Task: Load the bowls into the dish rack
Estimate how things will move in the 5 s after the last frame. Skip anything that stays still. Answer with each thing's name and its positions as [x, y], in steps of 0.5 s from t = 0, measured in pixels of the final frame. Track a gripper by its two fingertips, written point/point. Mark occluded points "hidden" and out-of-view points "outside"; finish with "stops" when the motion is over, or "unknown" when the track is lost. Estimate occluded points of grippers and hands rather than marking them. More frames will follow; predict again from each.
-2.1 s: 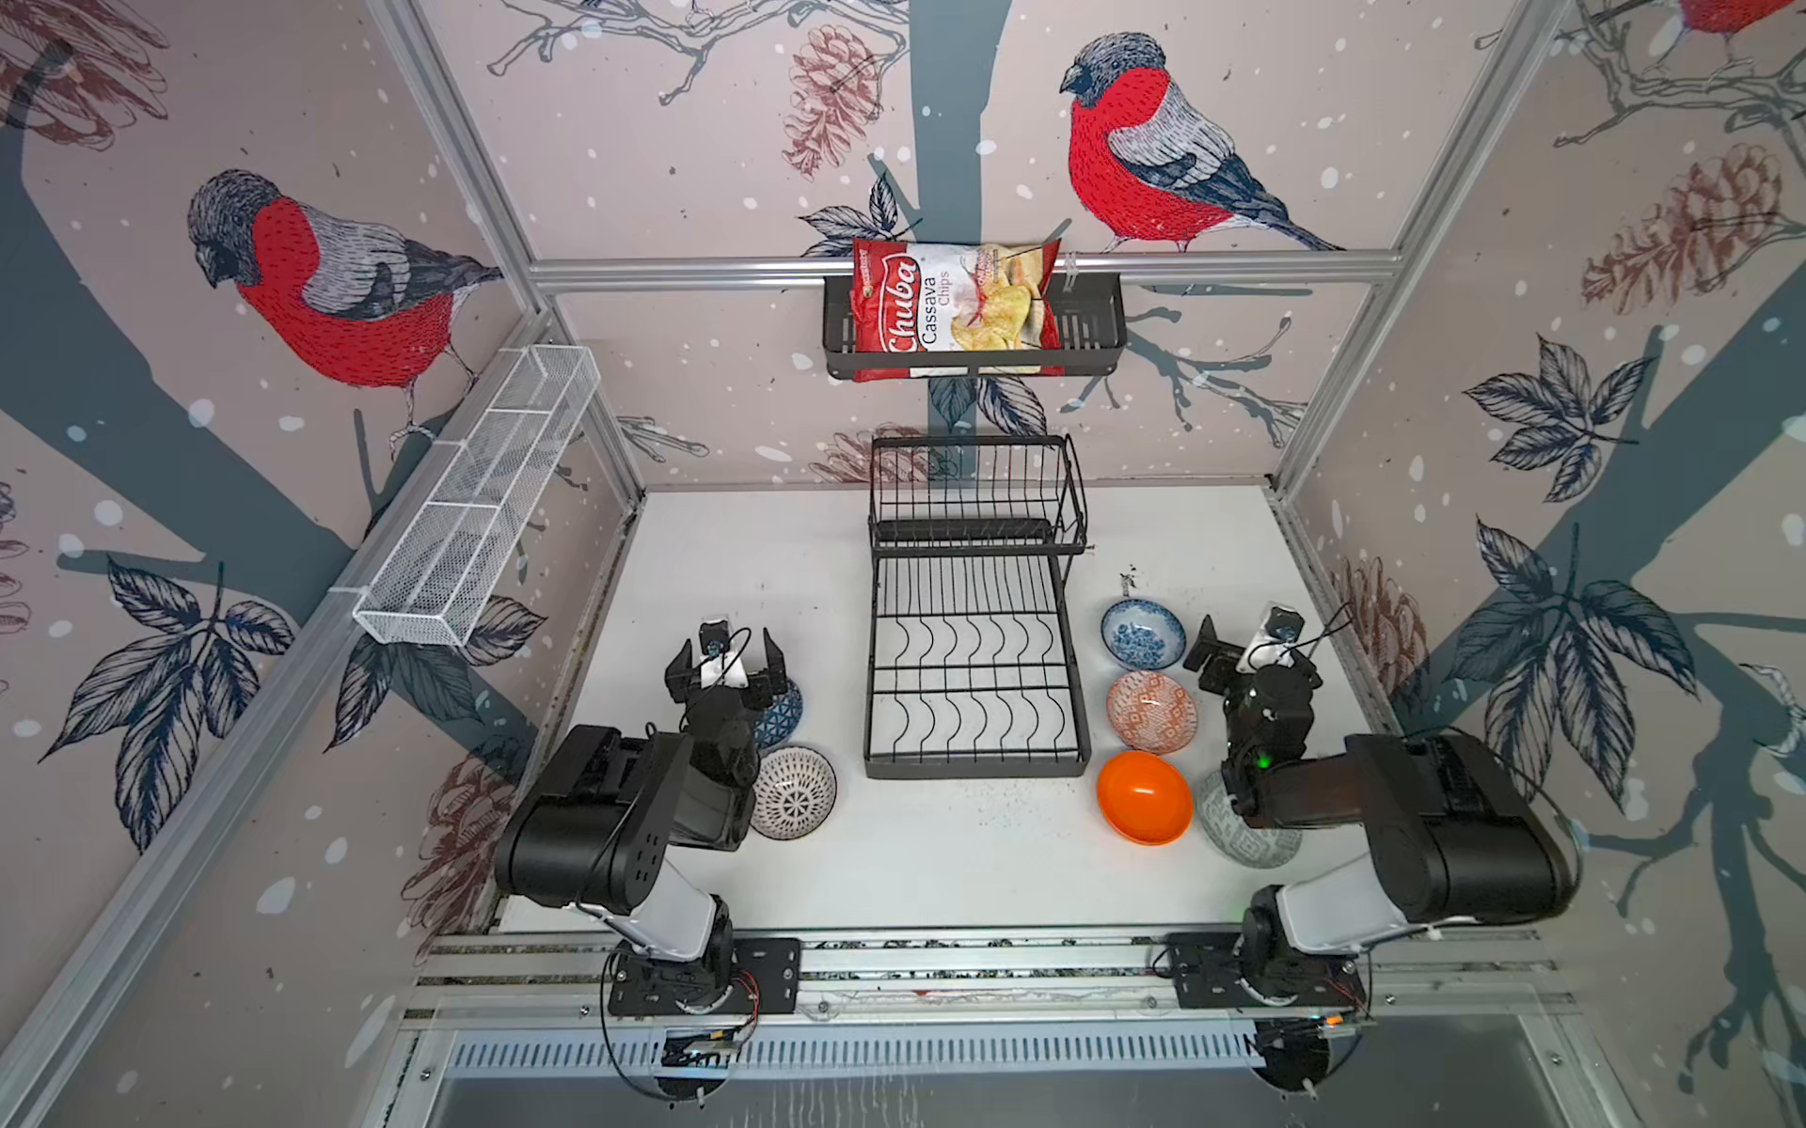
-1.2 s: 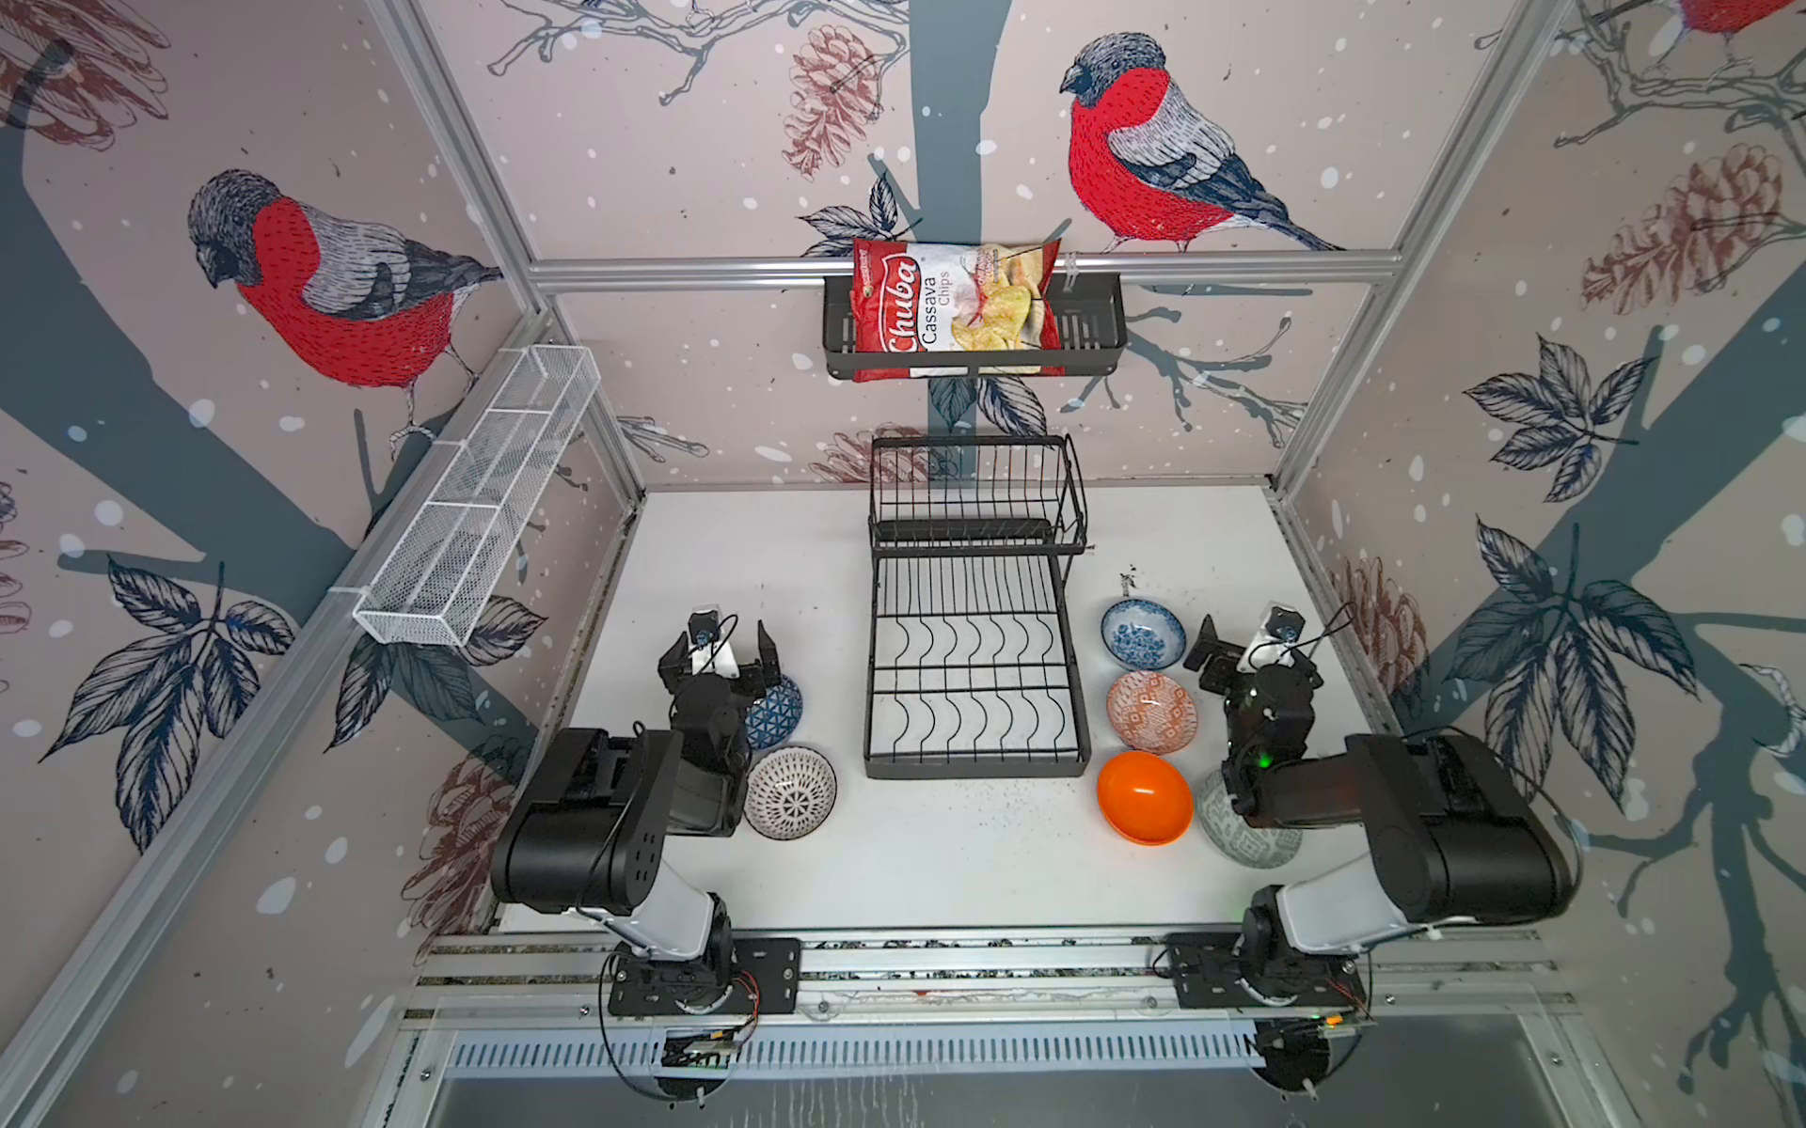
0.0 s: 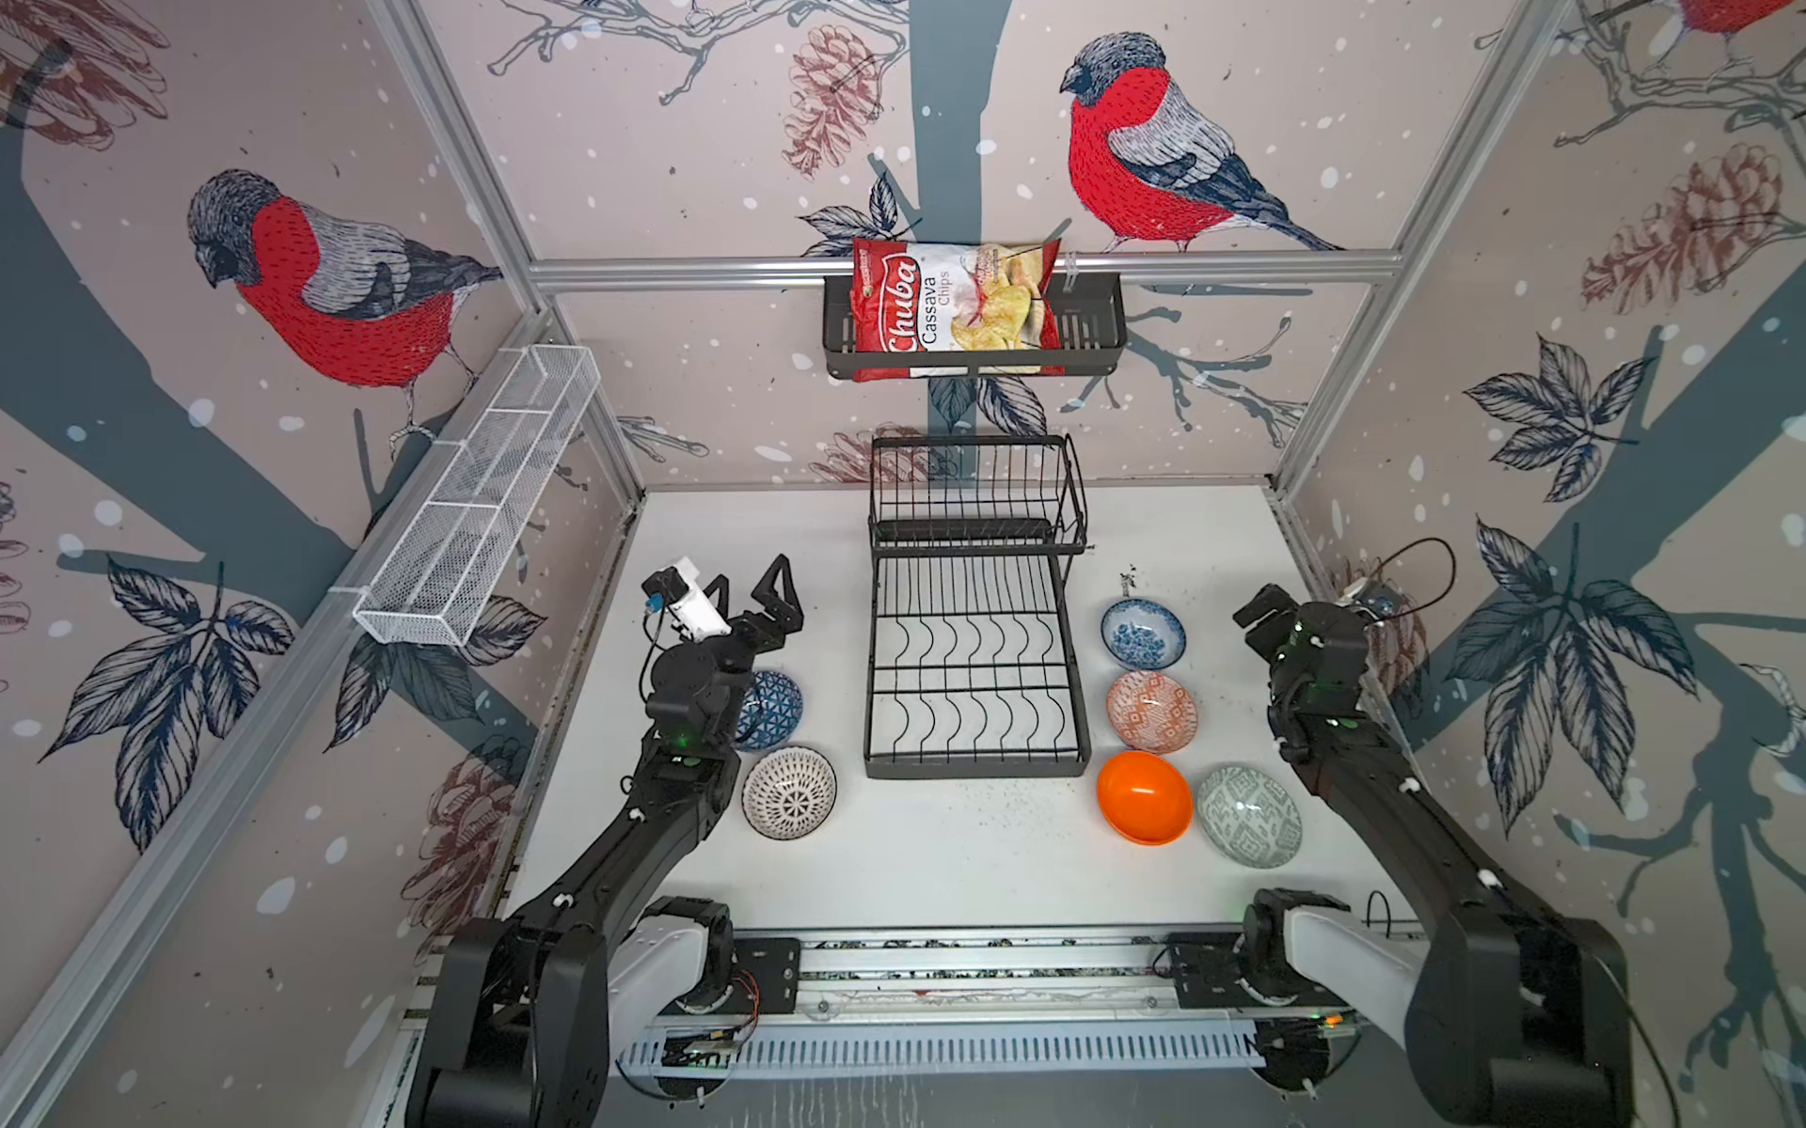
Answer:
blue and white floral bowl: [1143, 632] [1143, 632] [1143, 632] [1161, 633] [1180, 634] [1191, 634] [1191, 634] [1194, 634] [1202, 620] stops
red patterned bowl: [1151, 708] [1151, 708] [1151, 708] [1151, 708] [1151, 708] [1151, 708] [1155, 706] [1171, 699] [1199, 694] stops
robot's left gripper: [727, 577]/[785, 560] [799, 615]/[847, 595] [816, 645]/[864, 624] [821, 645]/[870, 625] [821, 643]/[870, 623] [819, 648]/[869, 626] [819, 646]/[869, 623] [821, 644]/[870, 621] [822, 643]/[871, 620] [786, 650]/[844, 620] [827, 671]/[880, 645]
robot's right gripper: [1266, 589]/[1323, 639] [1133, 611]/[1194, 635] [1158, 621]/[1210, 643] [1169, 636]/[1197, 650] [1214, 650]/[1225, 657] [1213, 624]/[1257, 654] [1173, 681]/[1211, 700] [1194, 710]/[1211, 720] [1229, 694]/[1245, 707] [1179, 631]/[1240, 668] [1076, 644]/[1129, 657]

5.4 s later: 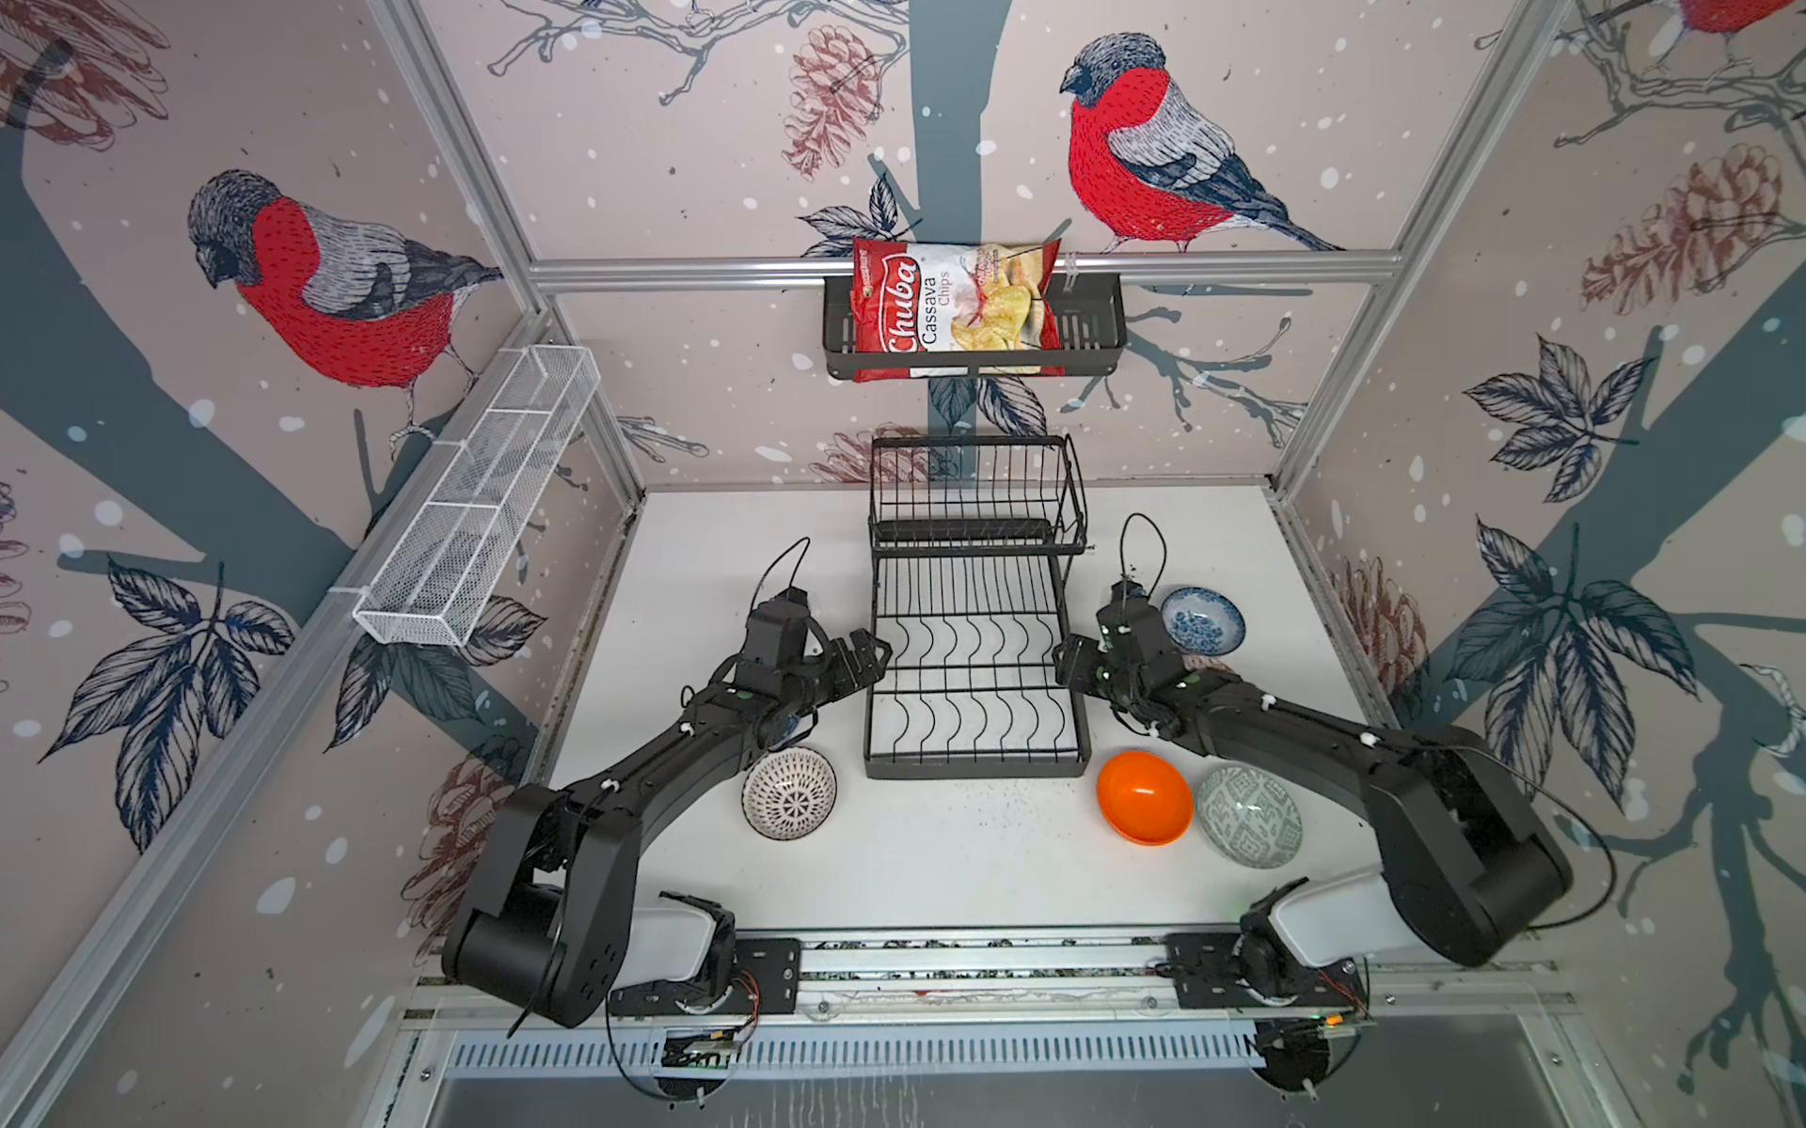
robot's left gripper: [839, 675]/[890, 651] [847, 685]/[896, 661] [852, 693]/[900, 668] [861, 697]/[913, 675] [873, 712]/[929, 692] [880, 733]/[938, 713] [875, 735]/[934, 714] [942, 701]/[994, 682] [946, 688]/[998, 673] [929, 691]/[985, 680] [921, 686]/[978, 677]
robot's right gripper: [1056, 651]/[1091, 662] [1054, 648]/[1070, 651] [1046, 643]/[1054, 643] [1046, 637]/[1052, 637] [1051, 638]/[1058, 637] [1051, 644]/[1058, 643] [1020, 611]/[1027, 609] [1030, 586]/[1074, 590] [1059, 640]/[1098, 652] [1075, 639]/[1113, 653] [1074, 636]/[1112, 650]

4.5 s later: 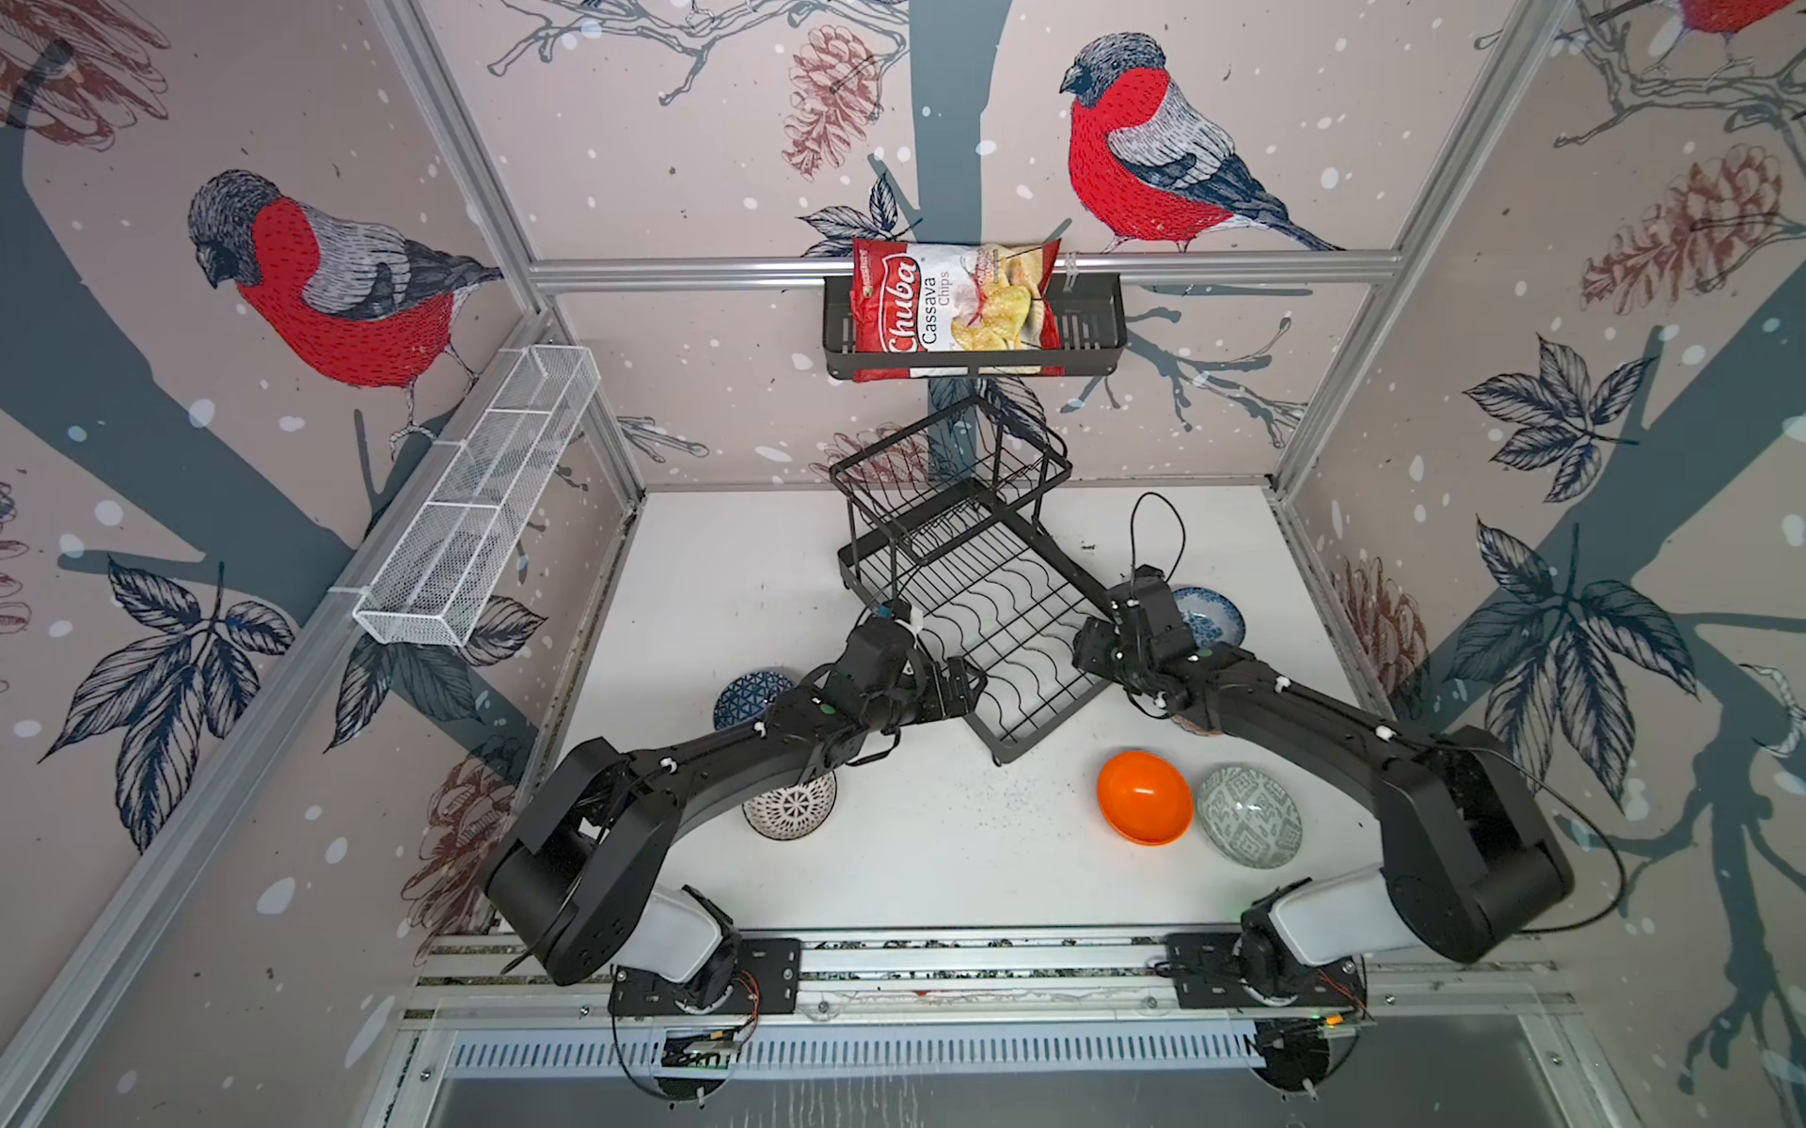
black wire dish rack: [976, 578] [976, 578] [976, 578] [976, 578] [970, 576] [936, 571] [913, 561] stops
robot's left gripper: [929, 691]/[985, 680] [921, 686]/[978, 677] [907, 684]/[966, 677] [902, 681]/[961, 672] [894, 683]/[952, 672] [884, 688]/[941, 676] [879, 690]/[936, 677] [874, 685]/[931, 672] [867, 687]/[924, 673] [850, 698]/[910, 686] [848, 701]/[907, 688]
robot's right gripper: [1075, 639]/[1113, 653] [1074, 636]/[1112, 650] [1087, 642]/[1128, 657] [1099, 672]/[1141, 687] [1088, 664]/[1113, 673] [1074, 626]/[1087, 630] [1047, 587]/[1061, 588] [1038, 603]/[1078, 606] [1038, 640]/[1054, 642] [1068, 604]/[1070, 605] [1055, 598]/[1057, 597]

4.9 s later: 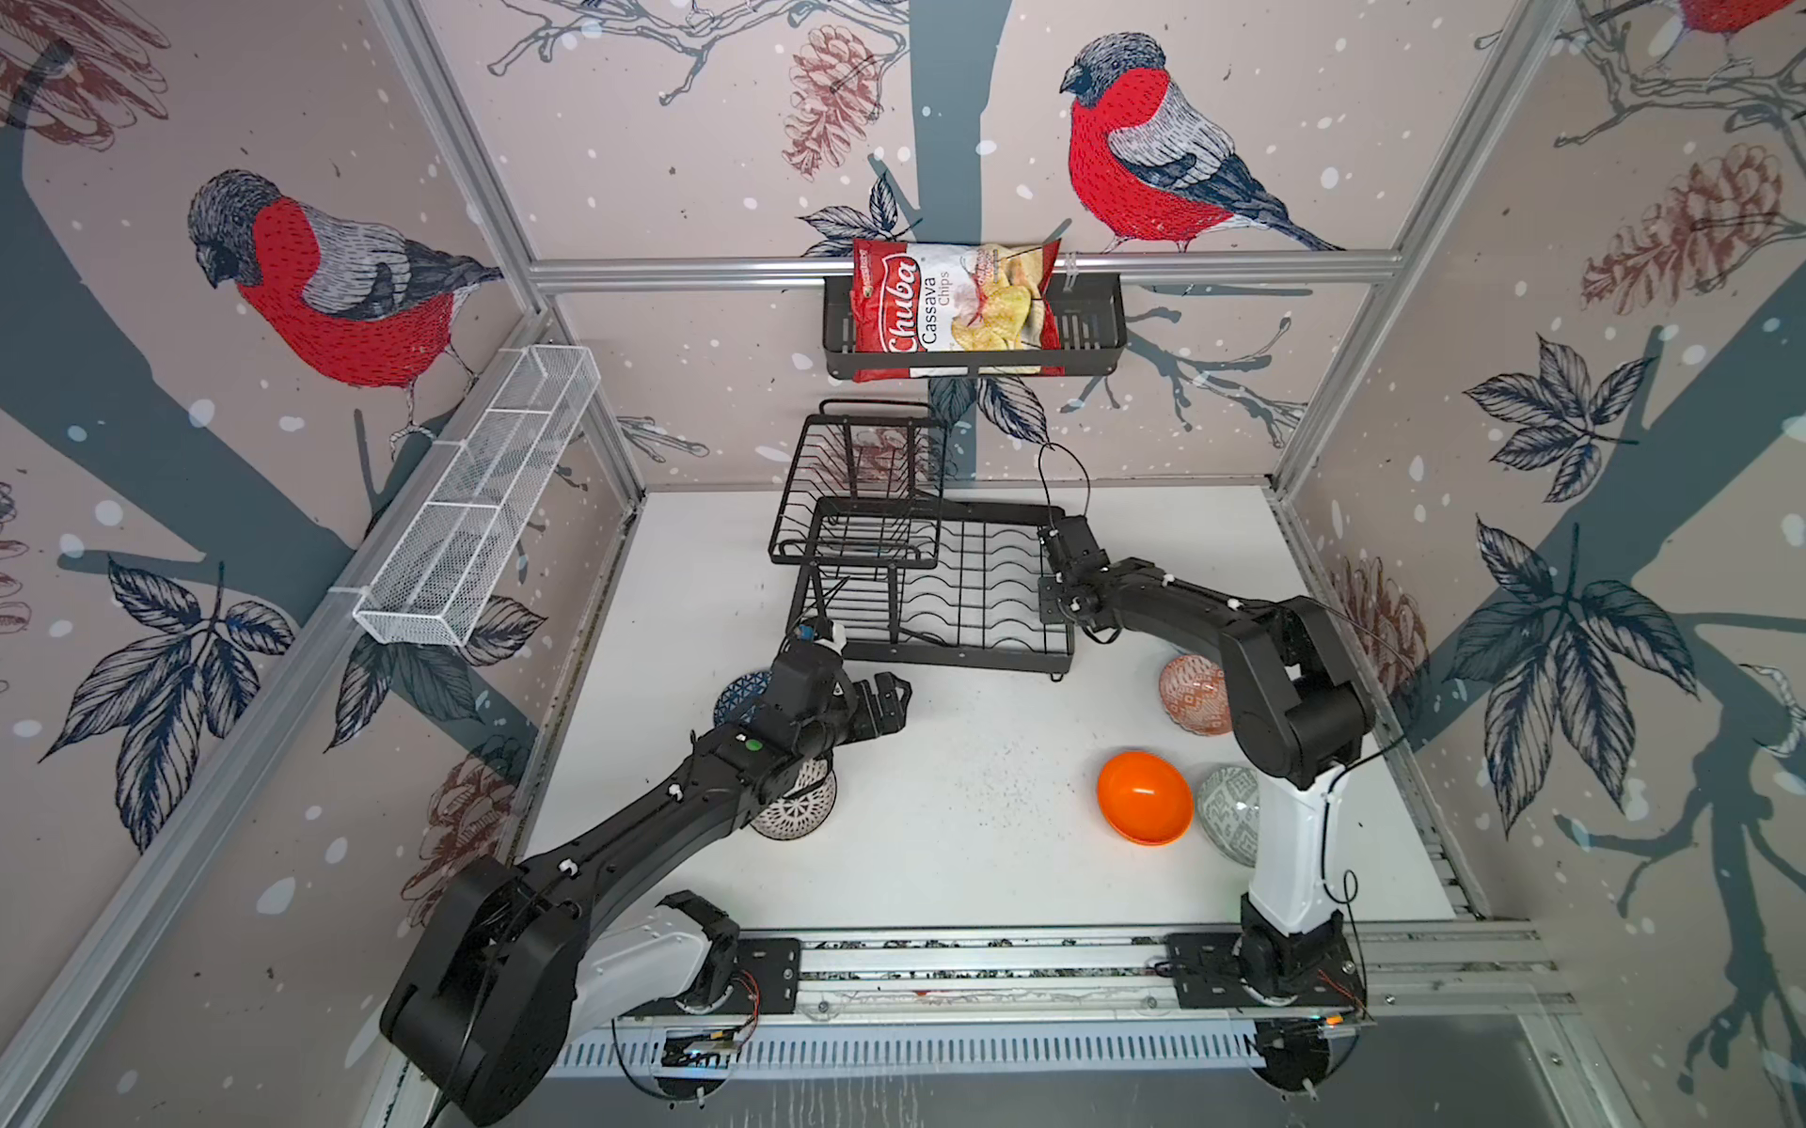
white lattice-patterned bowl: [790, 792] [790, 792] [790, 792] [790, 792] [778, 829] [773, 843] stops
robot's left gripper: [849, 702]/[908, 689] [830, 702]/[891, 686] [802, 701]/[863, 679] [802, 728]/[866, 708] [813, 761]/[875, 742] [804, 712]/[869, 694] [778, 706]/[844, 685] [788, 709]/[837, 697] [816, 704]/[822, 703] [871, 703]/[878, 702] [977, 707]/[983, 707]
robot's right gripper: [1061, 602]/[1063, 602] [1050, 579]/[1054, 579] [1058, 567]/[1096, 568] [1072, 597]/[1139, 606] [1085, 612]/[1152, 624] [1081, 618]/[1147, 631] [1082, 626]/[1148, 638] [1089, 626]/[1155, 639] [1098, 625]/[1164, 641] [1106, 622]/[1171, 640] [1117, 617]/[1181, 639]

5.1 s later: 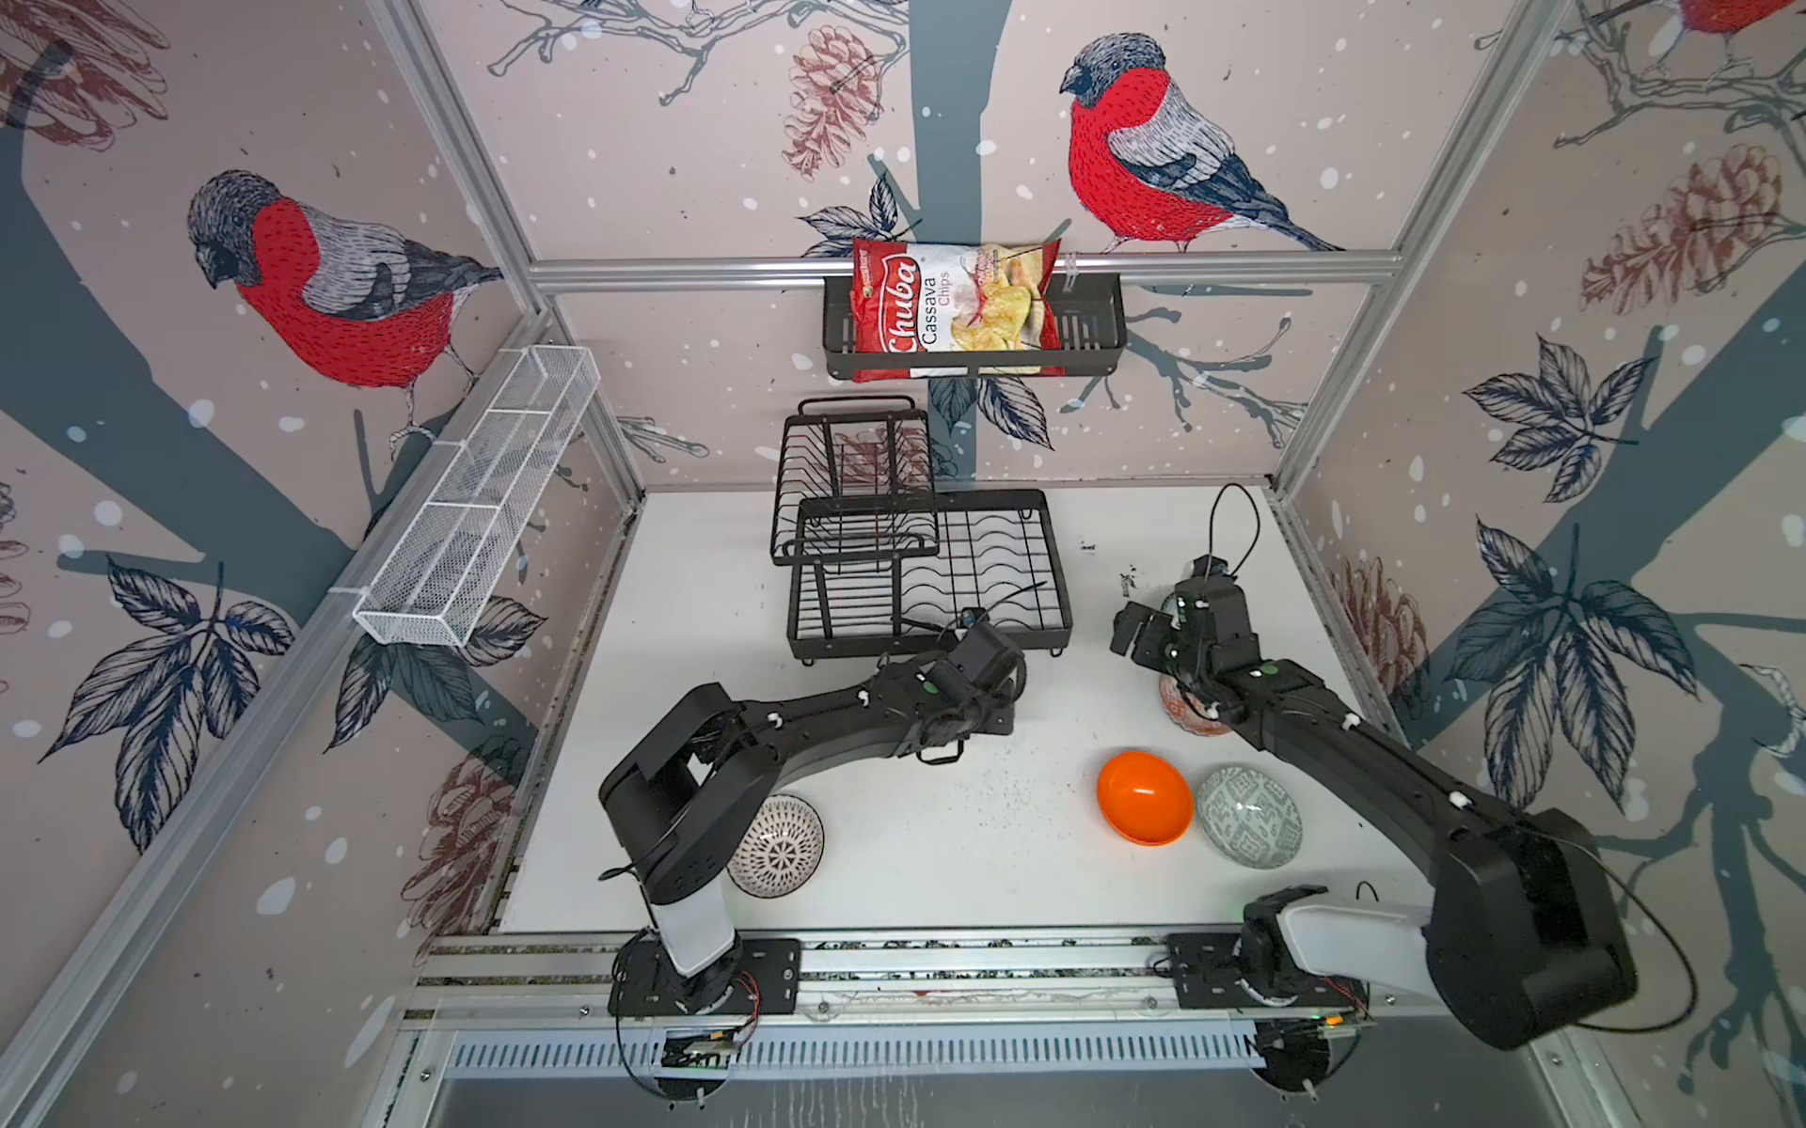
dark blue geometric bowl: hidden hidden hidden hidden hidden [1021, 702] [1022, 702] [1027, 698] [1031, 656] [1046, 590] [1051, 555]
robot's left gripper: [992, 704]/[998, 705] [1045, 702]/[1051, 703] [1039, 721]/[1056, 724] [1028, 687]/[1068, 695] [937, 666]/[1008, 678] [924, 694]/[990, 700] [954, 698]/[993, 700] [981, 696]/[987, 696] [987, 649]/[992, 649] [1006, 582]/[1012, 582] [1005, 550]/[1011, 550]
robot's right gripper: [1118, 618]/[1183, 641] [1133, 623]/[1197, 649] [1131, 625]/[1195, 651] [1132, 623]/[1194, 649] [1101, 634]/[1164, 653] [1088, 640]/[1152, 656] [1102, 636]/[1167, 653] [1107, 634]/[1171, 653] [1119, 577]/[1175, 604] [1118, 519]/[1148, 552] [1091, 512]/[1104, 546]

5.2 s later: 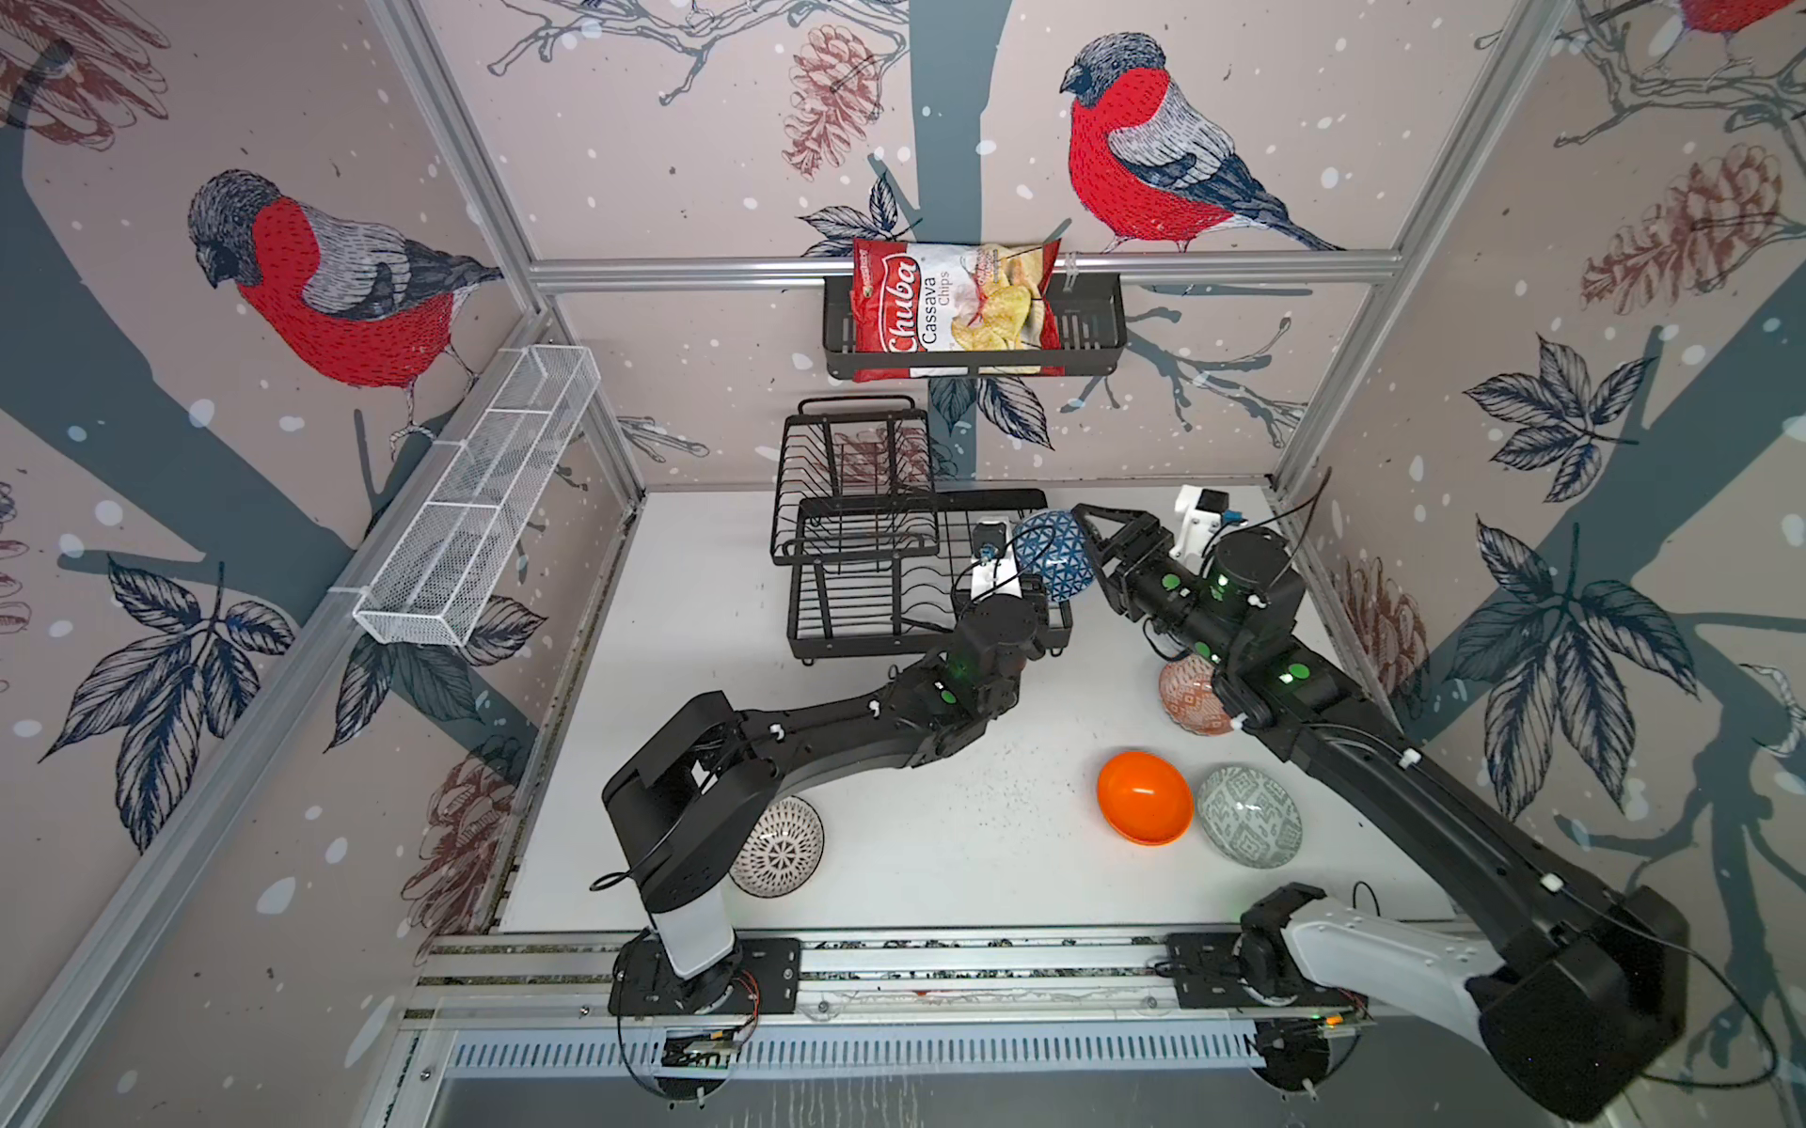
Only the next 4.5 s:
dark blue geometric bowl: [1050, 553] [1042, 564] [1033, 567] [1030, 558] [1022, 545] [1019, 525] [1022, 516] [1029, 523] [1036, 534] [1017, 543]
robot's left gripper: [1006, 547]/[1012, 547] [999, 555]/[1005, 556] [991, 559]/[997, 559] [989, 555]/[995, 555] [980, 545]/[986, 546] [981, 539]/[987, 540] [975, 533]/[979, 533] [940, 528]/[1014, 535] [915, 491]/[999, 508] [866, 493]/[944, 513]
robot's right gripper: [1075, 509]/[1083, 541] [1054, 505]/[1058, 530] [1036, 512]/[1037, 526] [1033, 513]/[1034, 520] [1029, 497]/[1033, 513] [1028, 486]/[1030, 498] [1034, 495]/[1034, 498] [1049, 490]/[1050, 493] [1049, 509]/[1049, 511] [1024, 522]/[1024, 525]

